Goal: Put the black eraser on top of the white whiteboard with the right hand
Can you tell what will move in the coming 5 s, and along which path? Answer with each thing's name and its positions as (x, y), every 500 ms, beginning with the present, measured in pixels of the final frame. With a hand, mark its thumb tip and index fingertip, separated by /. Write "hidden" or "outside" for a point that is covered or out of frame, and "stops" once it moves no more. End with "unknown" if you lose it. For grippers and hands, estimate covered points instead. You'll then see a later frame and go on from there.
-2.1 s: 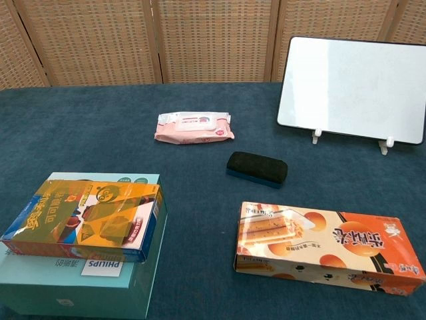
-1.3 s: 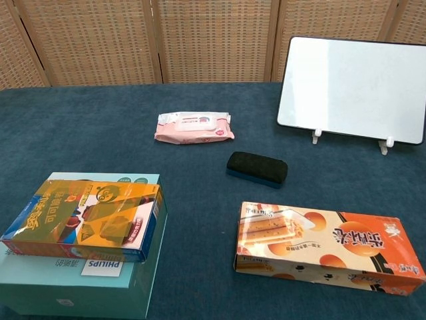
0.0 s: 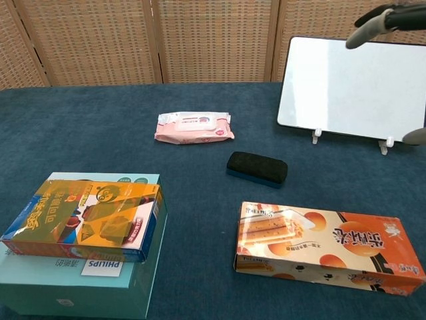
right robot hand: (405, 139)/(348, 46) (347, 141)/(306, 71) (307, 153)/(279, 99) (272, 155)/(254, 109) (260, 152)/(247, 112) (254, 155)/(246, 119) (257, 158)/(256, 126) (246, 162)/(249, 129) (232, 161)/(237, 129) (237, 167)/(242, 136) (240, 172)/(245, 141)

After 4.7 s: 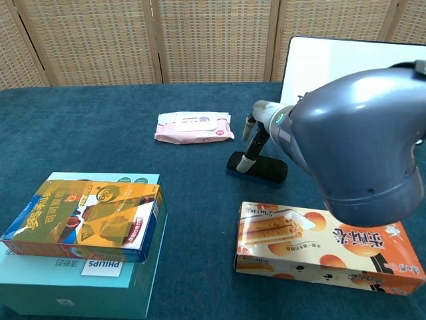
black eraser: (257, 169) (257, 169) (257, 169) (257, 169) (257, 171) (258, 172) (262, 171) (270, 149) (288, 108) (313, 65) (335, 43)
right robot hand: (240, 170)/(245, 139) (241, 173)/(245, 142) (242, 176)/(247, 145) (247, 178)/(252, 150) (250, 179)/(255, 154) (252, 178)/(258, 157) (254, 175)/(261, 155) (263, 153)/(271, 133) (280, 110)/(290, 92) (306, 67)/(319, 50) (328, 44)/(342, 29)

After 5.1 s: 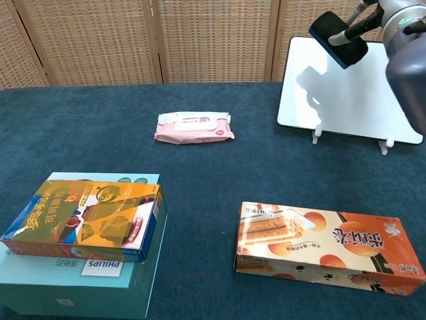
black eraser: (338, 40) (349, 55) (358, 67) (362, 74) (365, 80) (366, 84) stops
right robot hand: (331, 41)/(345, 26) (342, 55)/(356, 42) (351, 67)/(364, 55) (355, 74)/(369, 62) (357, 81)/(371, 68) (359, 85)/(372, 72) (360, 88)/(375, 74) (362, 88)/(395, 53) (373, 79)/(416, 34) outside outside

